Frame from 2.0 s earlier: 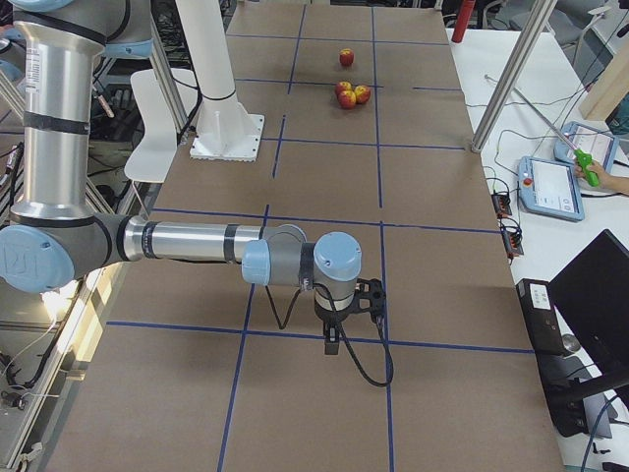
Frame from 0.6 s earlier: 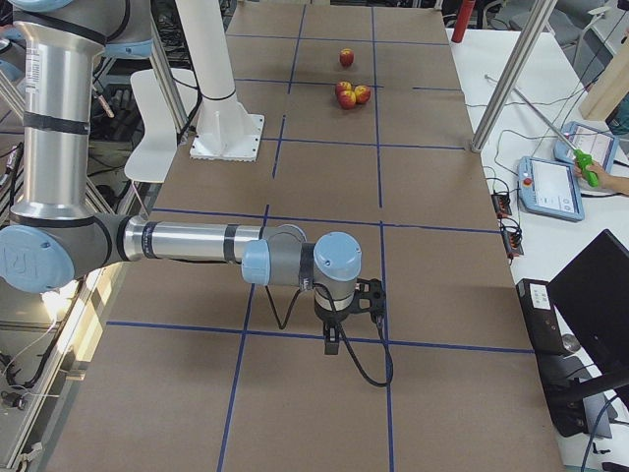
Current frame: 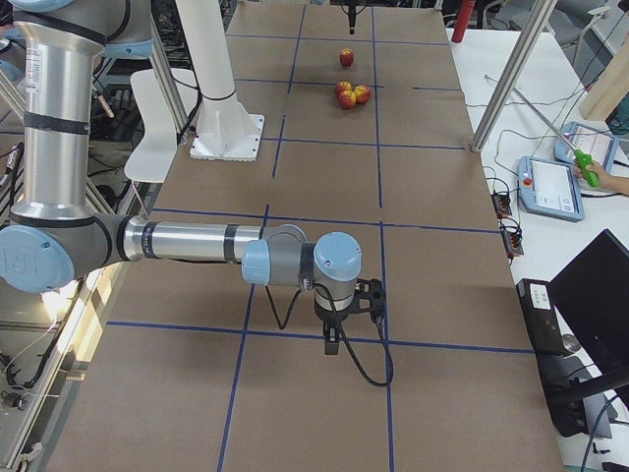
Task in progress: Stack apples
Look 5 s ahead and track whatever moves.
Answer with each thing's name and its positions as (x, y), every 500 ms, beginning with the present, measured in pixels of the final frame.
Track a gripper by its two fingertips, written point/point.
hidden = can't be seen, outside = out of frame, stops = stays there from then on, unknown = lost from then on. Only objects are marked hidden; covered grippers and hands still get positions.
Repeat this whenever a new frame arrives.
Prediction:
red-yellow apple: (346, 58) (346, 58) (346, 58) (346, 58) (349, 57) (352, 56) (352, 61) (350, 71) (349, 80) stops
robot's left gripper: (351, 31)/(351, 39) (348, 48)/(348, 57) (349, 53)/(350, 63) (348, 57)/(349, 67) (347, 60)/(348, 69) (349, 57)/(350, 65) (358, 68)/(361, 75) (351, 82)/(354, 89) stops

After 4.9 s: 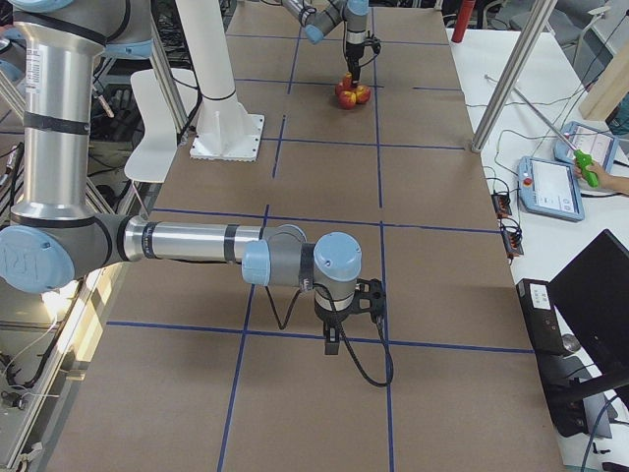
robot's left gripper: (351, 85)/(353, 92) (351, 86)/(353, 93) (352, 82)/(355, 91) (366, 56)/(369, 64) (364, 25)/(363, 34) outside/(357, 9) outside outside outside outside outside

